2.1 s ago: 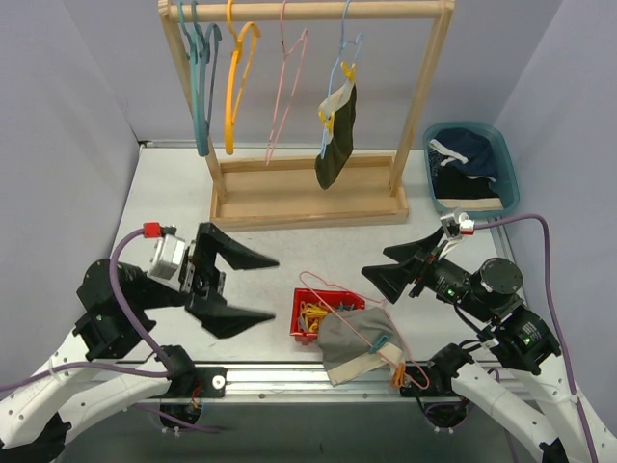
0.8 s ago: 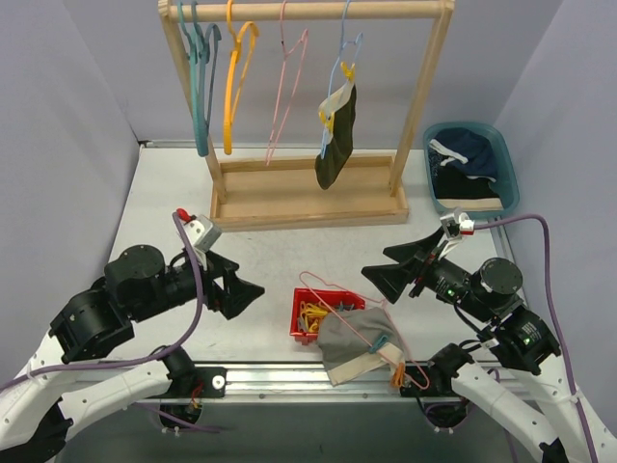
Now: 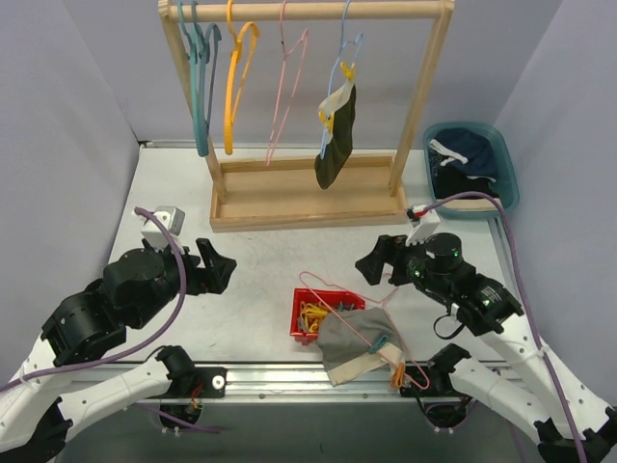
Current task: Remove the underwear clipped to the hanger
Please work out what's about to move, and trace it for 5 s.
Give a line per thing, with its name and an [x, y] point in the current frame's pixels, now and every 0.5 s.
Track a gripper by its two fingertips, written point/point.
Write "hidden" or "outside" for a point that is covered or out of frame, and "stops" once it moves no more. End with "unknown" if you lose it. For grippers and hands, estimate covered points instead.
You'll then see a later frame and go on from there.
pink wire hanger: [364, 326] [364, 326] [364, 326] [364, 326] [365, 324] [384, 292] [389, 275] [378, 275] [373, 276] [373, 273] [375, 265]
teal clothespin: [379, 343] [379, 343] [379, 343] [379, 343] [378, 342] [380, 297] [390, 281] [376, 280] [370, 278] [369, 274] [369, 270]
orange clothespin: [398, 375] [398, 375] [398, 375] [398, 375] [396, 375] [380, 321] [392, 322] [385, 338] [379, 338] [377, 336] hidden
robot's left gripper: [201, 258]/[235, 261] [210, 261]/[243, 264] [210, 261]/[243, 264] [208, 263]/[241, 266] [207, 263]/[239, 266] [202, 261]/[235, 263] [249, 257]/[278, 268] [326, 272]/[348, 284] [330, 280]/[353, 290] [351, 321]/[377, 327] [353, 333]/[381, 335]
robot's right gripper: [357, 264]/[387, 258] [369, 300]/[391, 300] [382, 331]/[399, 331] [374, 335]/[390, 338] [375, 338]/[378, 338] [379, 287]/[382, 288] [389, 272]/[393, 272] [374, 272]/[378, 272] [370, 270]/[374, 270] [369, 264]/[373, 265] [370, 261]/[374, 262]

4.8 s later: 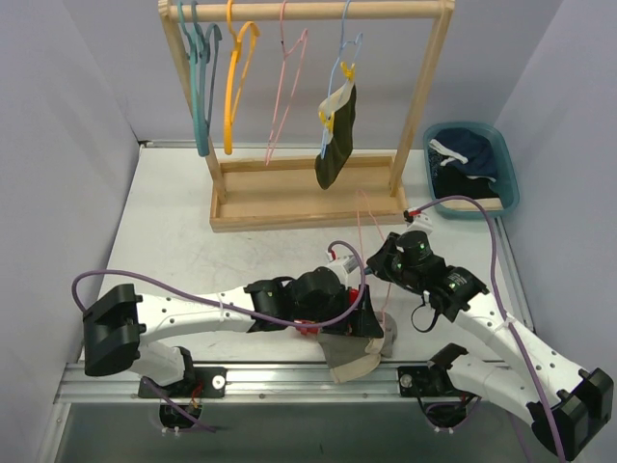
pink wire hanger: [375, 265] [375, 265] [373, 262] [376, 262] [378, 262] [381, 262] [380, 268] [379, 275] [380, 277] [382, 272] [391, 247]
teal clothespin: [369, 270] [368, 270] [367, 269] [371, 271] [376, 272] [380, 274] [380, 289] [381, 304] [379, 310] [371, 305] [371, 294]
orange clothespin: hidden hidden [373, 328] [351, 322] [329, 315] [306, 309] [308, 310] [310, 311] [310, 311] [307, 311] [305, 311]
robot's left gripper: [355, 331]/[382, 333] [356, 332]/[383, 335] [364, 327]/[374, 328] [368, 329]/[368, 329] [361, 315]/[361, 315] [311, 298]/[311, 298] [299, 302]/[328, 305] [293, 291]/[322, 293] [293, 290]/[321, 292] [285, 290]/[312, 291] [283, 289]/[310, 291]
robot's right gripper: [370, 261]/[373, 262] [370, 261]/[373, 262] [370, 260]/[373, 261] [369, 260]/[373, 261] [370, 262]/[373, 262] [382, 266]/[385, 266] [381, 271]/[385, 272] [384, 260]/[417, 275] [396, 267]/[425, 284] [393, 285]/[402, 289] [402, 266]/[406, 268]

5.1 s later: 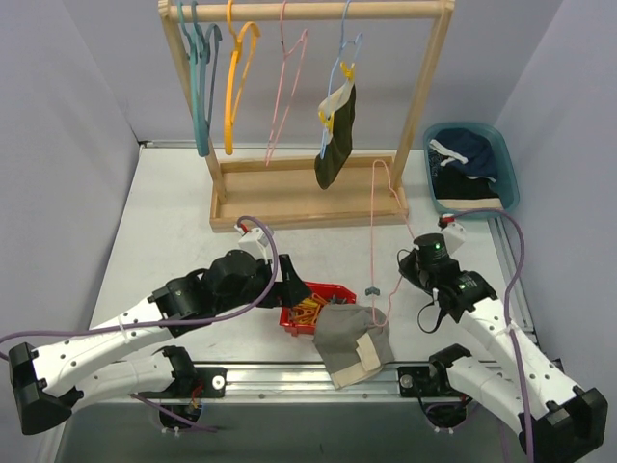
pink wire hanger: [393, 241] [389, 229] [367, 238] [364, 224] [369, 218] [371, 214] [375, 210] [385, 210] [392, 218] [407, 234] [415, 237]
teal clothespin: [372, 291] [377, 326] [388, 347] [381, 343] [377, 343] [374, 337] [370, 335] [341, 325] [331, 303] hidden [309, 302]
robot's left gripper: [283, 289]/[310, 290] [306, 281]/[324, 287] [324, 295]/[314, 309] [362, 328]/[341, 352] [376, 316]/[360, 343] [380, 335]/[368, 355] [373, 342]/[369, 349] [342, 332]/[340, 339] [326, 311]/[329, 316] [301, 297]/[310, 301] [290, 293]/[320, 305]
robot's right gripper: [404, 262]/[407, 264] [397, 249]/[400, 250] [381, 256]/[384, 256] [374, 244]/[375, 244] [371, 246]/[373, 246] [375, 237]/[377, 238] [376, 236]/[378, 237] [378, 237]/[380, 238] [387, 243]/[390, 243] [408, 256]/[412, 257] [421, 260]/[424, 261]

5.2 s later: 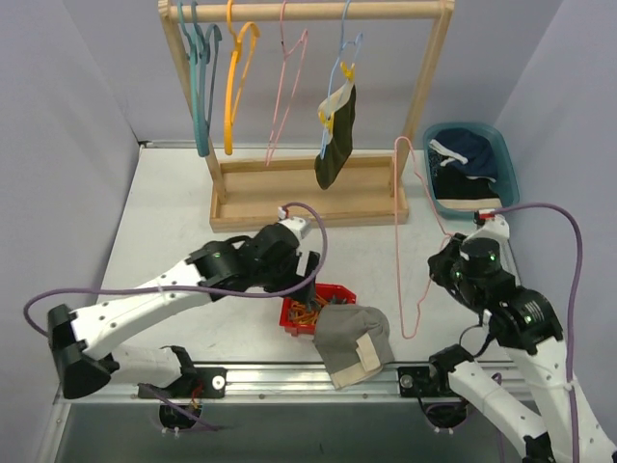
pink wire hanger: [418, 237] [395, 240] [374, 238] stops
grey underwear with beige waistband: [353, 343] [353, 343] [353, 343] [353, 343] [353, 343] [352, 343] [350, 339] [354, 304] [360, 257] [367, 211] [415, 184]
robot's left gripper: [282, 282]/[313, 293] [258, 268]/[290, 277] [250, 271]/[282, 279] [250, 272]/[282, 280] [247, 270]/[280, 277] [242, 271]/[274, 278] [242, 274]/[274, 280] [240, 272]/[272, 279] [250, 264]/[281, 272] [244, 263]/[274, 271] [238, 260]/[268, 270]
robot's right gripper: [431, 259]/[435, 261] [412, 250]/[417, 251] [387, 241]/[391, 242] [373, 231]/[412, 237] [342, 350]/[380, 342] [347, 355]/[382, 350] [362, 348]/[365, 348] [385, 269]/[388, 270] [384, 240]/[388, 240] [377, 186]/[380, 186] [475, 130]/[478, 132]

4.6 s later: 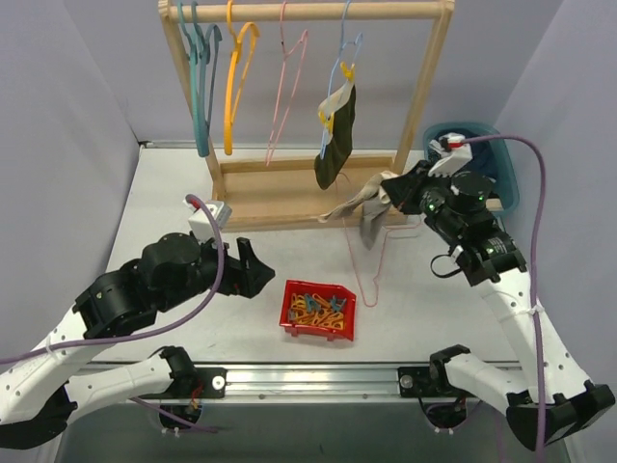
pink wire hanger: [374, 237] [374, 237] [374, 237] [374, 237] [374, 237] [374, 237] [374, 237] [377, 235] [388, 232] [393, 251] [377, 288]
grey underwear with beige waistband: [367, 205] [422, 181] [466, 153] [472, 159] [474, 172] stops
robot's left gripper: [242, 262]/[273, 270] [238, 260]/[269, 270] [245, 261]/[275, 272] [239, 261]/[269, 271] [239, 263]/[269, 272] [240, 261]/[269, 270] [239, 265]/[267, 272] [236, 264]/[265, 271] [233, 261]/[262, 268] [243, 242]/[273, 253] [259, 244]/[282, 270]
robot's right gripper: [385, 181]/[388, 182] [475, 127]/[478, 129] [476, 106]/[479, 108] [468, 139]/[493, 160] [445, 145]/[474, 169] [396, 227]/[416, 247] [377, 233]/[392, 250] [380, 233]/[381, 234] [410, 198]/[413, 199] [419, 231]/[423, 232] [398, 269]/[402, 268]

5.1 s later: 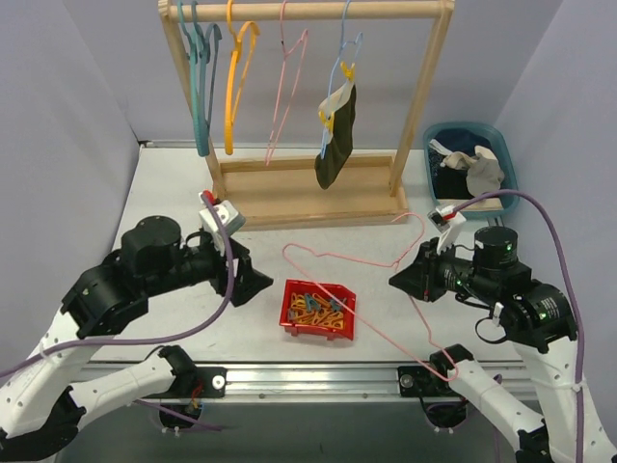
pink wire hanger: [374, 295] [366, 315] [364, 320] [343, 310] [324, 315] [310, 328] [297, 326] [308, 293] [338, 212] [369, 129] [395, 70]
robot's left gripper: [249, 252]/[271, 279] [251, 277]/[265, 310] [275, 308]/[277, 325] [267, 330]/[267, 330] [239, 343]/[239, 343] [216, 360]/[216, 360] [210, 356]/[210, 356] [156, 270]/[189, 289] [113, 263]/[149, 266] [153, 255]/[189, 262] [213, 251]/[246, 267]
robot's right gripper: [391, 279]/[393, 278] [375, 305]/[377, 303] [376, 305]/[377, 302] [374, 302]/[391, 279] [380, 313]/[401, 281] [390, 372]/[389, 327] [383, 365]/[382, 360] [381, 342]/[381, 338] [455, 283]/[458, 281] [409, 216]/[413, 215] [399, 143]/[404, 143]

